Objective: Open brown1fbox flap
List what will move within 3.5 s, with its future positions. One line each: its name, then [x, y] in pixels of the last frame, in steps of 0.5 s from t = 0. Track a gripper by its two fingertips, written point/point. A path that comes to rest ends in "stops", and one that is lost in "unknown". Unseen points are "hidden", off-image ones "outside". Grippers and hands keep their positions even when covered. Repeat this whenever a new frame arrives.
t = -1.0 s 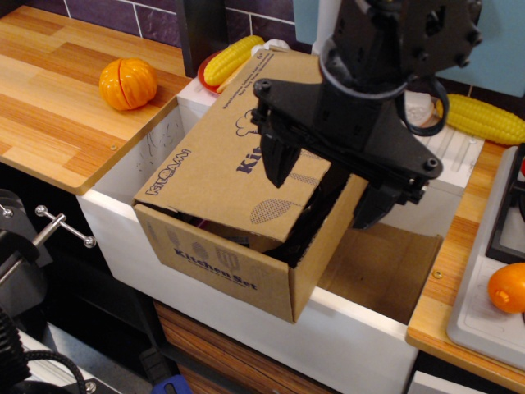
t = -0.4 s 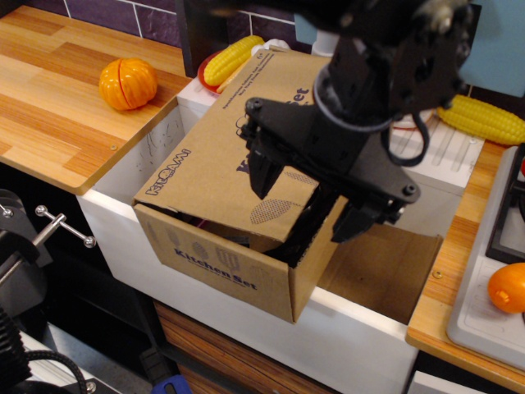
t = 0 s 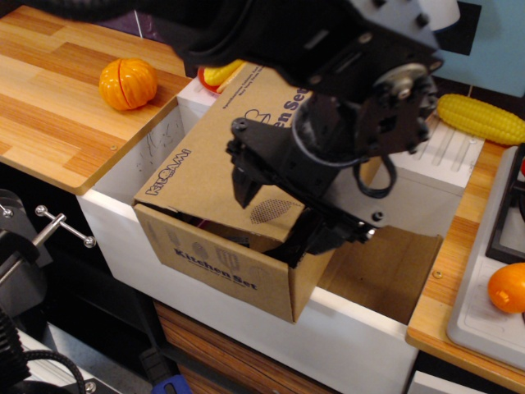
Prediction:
brown cardboard box flap: [256, 140] [256, 139] [253, 131] [239, 111] [190, 80] [167, 85] [165, 109] [164, 128]
black robot gripper: [244, 207]/[309, 253] [228, 199]/[287, 249] [220, 171]/[276, 228] [193, 113]/[240, 181] [123, 56]/[135, 115] [62, 73]/[94, 111] [62, 88]/[102, 126] [62, 100]/[109, 137]

